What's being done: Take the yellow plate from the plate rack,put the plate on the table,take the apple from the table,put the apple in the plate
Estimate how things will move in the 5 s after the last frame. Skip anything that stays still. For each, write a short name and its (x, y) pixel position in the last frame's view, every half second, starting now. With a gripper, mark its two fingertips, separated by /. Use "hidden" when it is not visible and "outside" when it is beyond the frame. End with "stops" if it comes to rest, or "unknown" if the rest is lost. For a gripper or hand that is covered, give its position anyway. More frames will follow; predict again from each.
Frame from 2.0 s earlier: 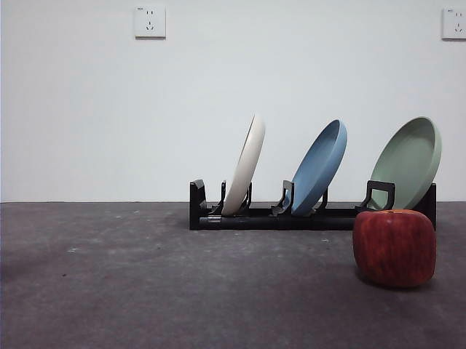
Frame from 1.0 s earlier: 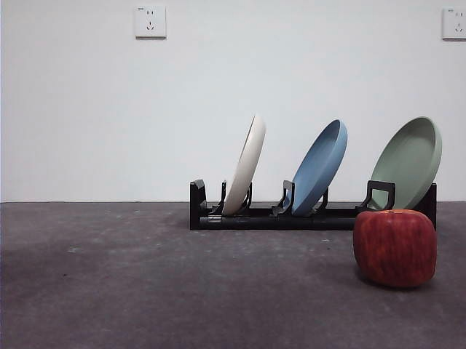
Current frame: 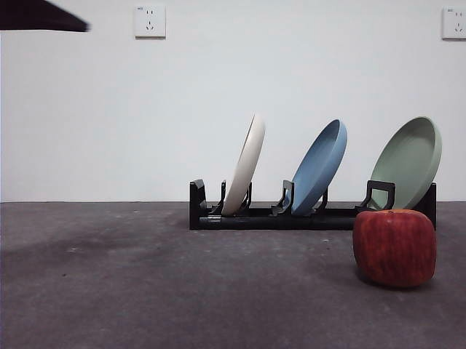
pale yellow plate: (244, 165) (244, 165) (244, 165) (244, 165) (229, 109) (193, 122) (202, 207) (214, 245) (216, 252) stops
left gripper: (89, 28)/(120, 0) (184, 78)/(220, 52) (233, 139)/(273, 122) (249, 142)/(267, 140) (236, 69)/(250, 71) (220, 92)/(225, 101) (243, 197)/(235, 217) (267, 247)/(246, 279) outside outside outside
right gripper: outside outside outside outside outside outside outside outside (420, 34)/(465, 58) (372, 163)/(436, 179) (358, 233)/(426, 232)

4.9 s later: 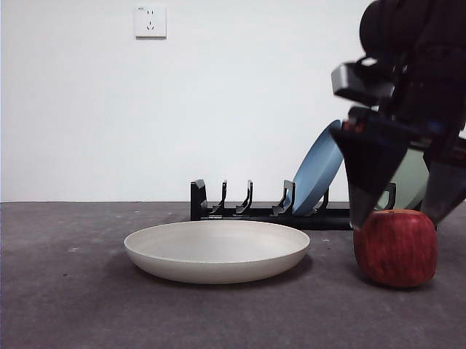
red apple: (395, 248) (401, 247) (397, 218) (278, 215) (241, 223) (242, 228) (237, 228) stops
right gripper: (355, 228)/(424, 231) (368, 250)/(431, 236) (364, 217)/(427, 205) (250, 217)/(305, 208) (214, 229)/(266, 217) (215, 236)/(269, 221) (212, 201)/(271, 195) (261, 89)/(325, 96) (336, 0)/(400, 9) outside outside

